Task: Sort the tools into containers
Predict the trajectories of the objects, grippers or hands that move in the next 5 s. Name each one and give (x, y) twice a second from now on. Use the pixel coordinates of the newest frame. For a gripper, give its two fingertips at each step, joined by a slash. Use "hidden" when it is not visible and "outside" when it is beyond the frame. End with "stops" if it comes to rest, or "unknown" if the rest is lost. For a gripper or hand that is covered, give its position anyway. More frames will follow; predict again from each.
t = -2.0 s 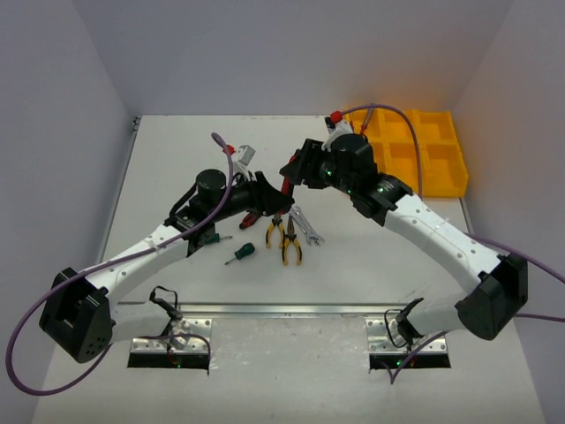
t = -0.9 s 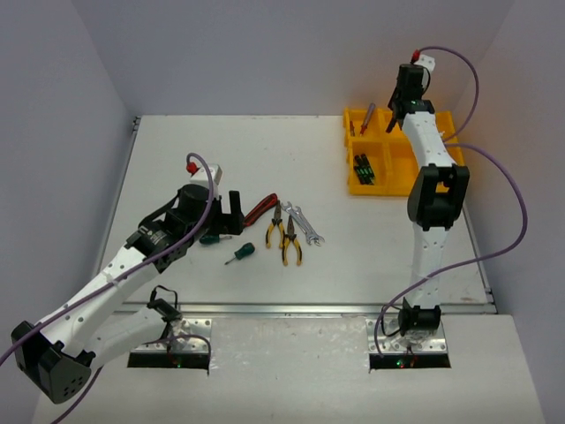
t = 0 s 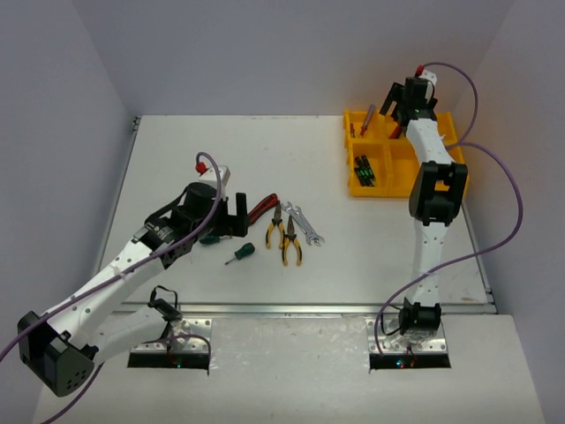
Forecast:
red and black utility knife: (259, 211) (259, 211) (255, 209) (255, 207) (262, 202) (300, 191) (315, 178) (412, 102) (399, 124) stops
robot's left gripper: (217, 215)/(248, 221) (236, 210)/(265, 215) (239, 207)/(265, 215) (247, 213)/(252, 214) (261, 204)/(268, 205) (297, 204)/(302, 205) (262, 198)/(289, 201) (215, 216)/(247, 221) (221, 227)/(250, 234) (217, 223)/(248, 229) (183, 218)/(217, 213)
robot's right gripper: (389, 108)/(414, 118) (340, 126)/(366, 131) (336, 188)/(358, 189) (332, 190)/(352, 190) (314, 191)/(328, 196) (290, 185)/(303, 191) (303, 171)/(307, 173) (413, 93)/(418, 95) (392, 114)/(407, 120) (391, 85)/(417, 96) (301, 180)/(330, 175)

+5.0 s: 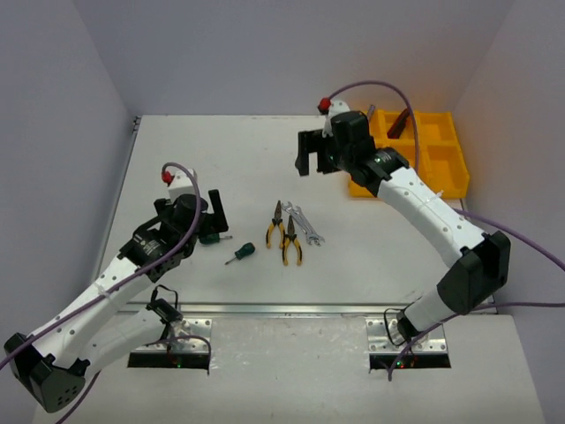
yellow-handled pliers: (291, 241) (291, 241) (291, 241) (291, 242) (292, 244) (296, 233) (378, 174) (405, 164) stops
robot's right gripper: (300, 162)/(330, 157) (291, 234)/(305, 228) (289, 250)/(300, 246) (293, 252)/(301, 249) (296, 250)/(296, 250) (302, 244)/(302, 244) (371, 184)/(371, 184) (411, 171)/(411, 171) (398, 167)/(416, 174) (375, 156)/(396, 162) (274, 220)/(292, 215)

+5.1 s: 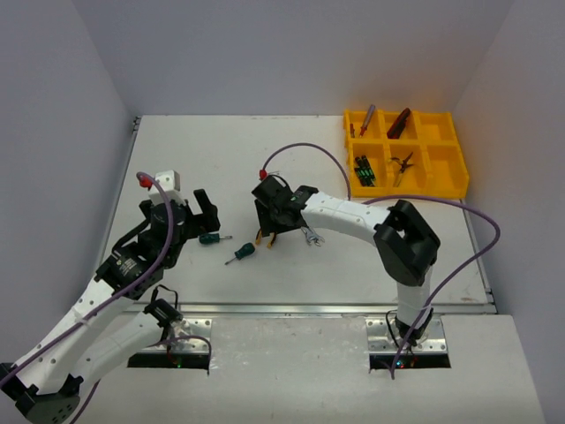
yellow-handled pliers: (270, 225) (270, 223) (272, 215) (298, 186) (403, 162) (406, 162) (405, 166) stops
robot's left gripper: (181, 213)/(215, 208) (181, 213)/(215, 208) (180, 212)/(214, 208) (180, 212)/(214, 208) (182, 213)/(216, 209) (182, 213)/(216, 209) (183, 213)/(217, 209) (184, 214)/(218, 211) (178, 215)/(213, 209) (163, 216)/(196, 206) (165, 216)/(199, 206)
robot's right gripper: (268, 230)/(284, 227) (273, 236)/(280, 235) (278, 224)/(279, 224) (306, 181)/(307, 181) (405, 172)/(406, 172) (405, 168)/(406, 169) (398, 161)/(416, 179) (350, 152)/(377, 161) (283, 232)/(305, 222) (241, 250)/(271, 243) (234, 244)/(263, 249)

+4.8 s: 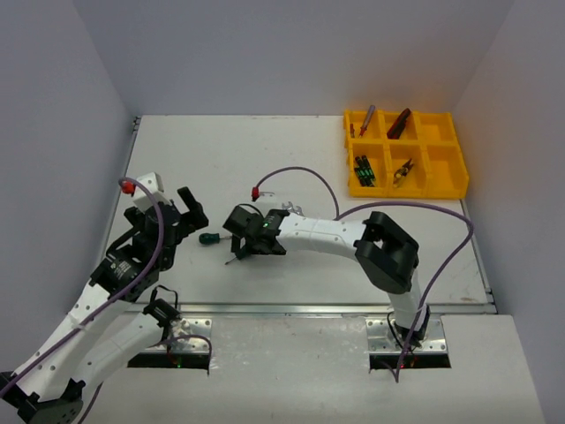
stubby green screwdriver: (241, 253) (244, 256) (266, 248) (374, 144) hidden hidden hidden (429, 132) stops
robot's left gripper: (165, 216)/(199, 206) (165, 216)/(199, 206) (165, 215)/(199, 205) (167, 213)/(201, 205) (179, 212)/(213, 207) (183, 212)/(216, 208) (187, 212)/(220, 210) (182, 211)/(215, 207) (179, 227)/(207, 209) (193, 246)/(210, 226) (203, 242)/(208, 236)
robot's right gripper: (241, 246)/(271, 248) (239, 248)/(264, 254) (251, 249)/(259, 252) (364, 147)/(372, 150) (430, 110)/(438, 112) (426, 89)/(434, 89) (427, 107)/(435, 106) (419, 117)/(445, 115) (346, 112)/(378, 110) (324, 213)/(352, 214) (316, 223)/(341, 221)

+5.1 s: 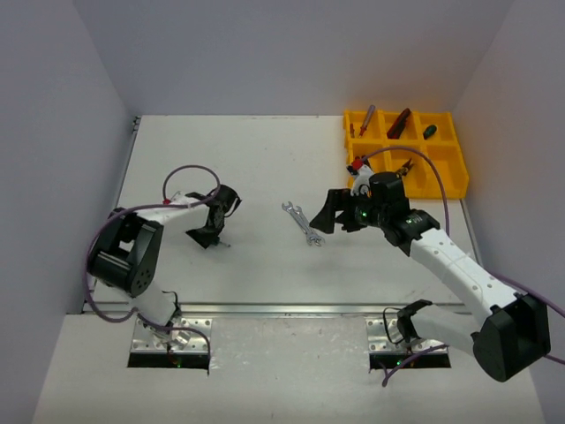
stubby green screwdriver: (215, 240) (275, 223) (282, 223) (284, 223) (287, 223) hidden hidden hidden hidden (433, 128) (433, 128)
robot's left gripper: (204, 243)/(210, 236) (270, 213)/(276, 210) (282, 215)/(287, 214) (279, 213)/(285, 211) (264, 205)/(287, 200) (199, 205)/(230, 196) (199, 220)/(233, 219) (196, 220)/(228, 218) (195, 219)/(228, 217) (178, 224)/(212, 216) (175, 224)/(209, 215)
robot's right gripper: (311, 224)/(333, 221) (275, 250)/(285, 246) (272, 241)/(278, 239) (275, 239)/(275, 239) (283, 232)/(283, 232) (400, 125)/(400, 125) (420, 127)/(420, 127) (428, 124)/(435, 126) (413, 123)/(435, 128) (306, 155)/(332, 148) (287, 229)/(298, 223)

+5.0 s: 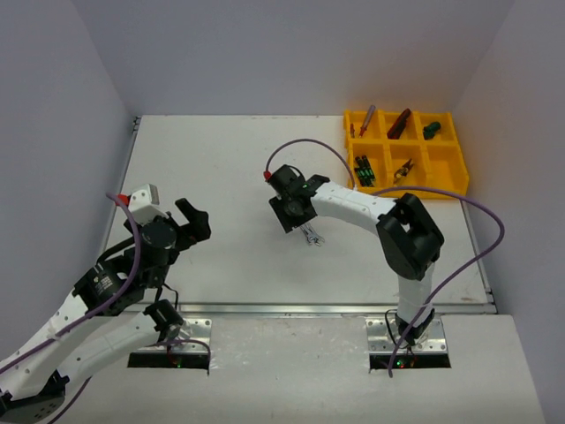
silver open-end wrench: (299, 223) (299, 223) (299, 223) (298, 225) (297, 225) (297, 232) (313, 215) (412, 165) (442, 154) hidden hidden
robot's right gripper: (289, 228)/(300, 222) (291, 226)/(300, 221) (295, 224)/(301, 221) (293, 225)/(298, 222) (293, 225)/(297, 223) (295, 228)/(297, 227) (306, 216)/(307, 215) (405, 162)/(407, 162) (444, 147)/(446, 147) (458, 140)/(460, 141) (452, 154)/(453, 155)

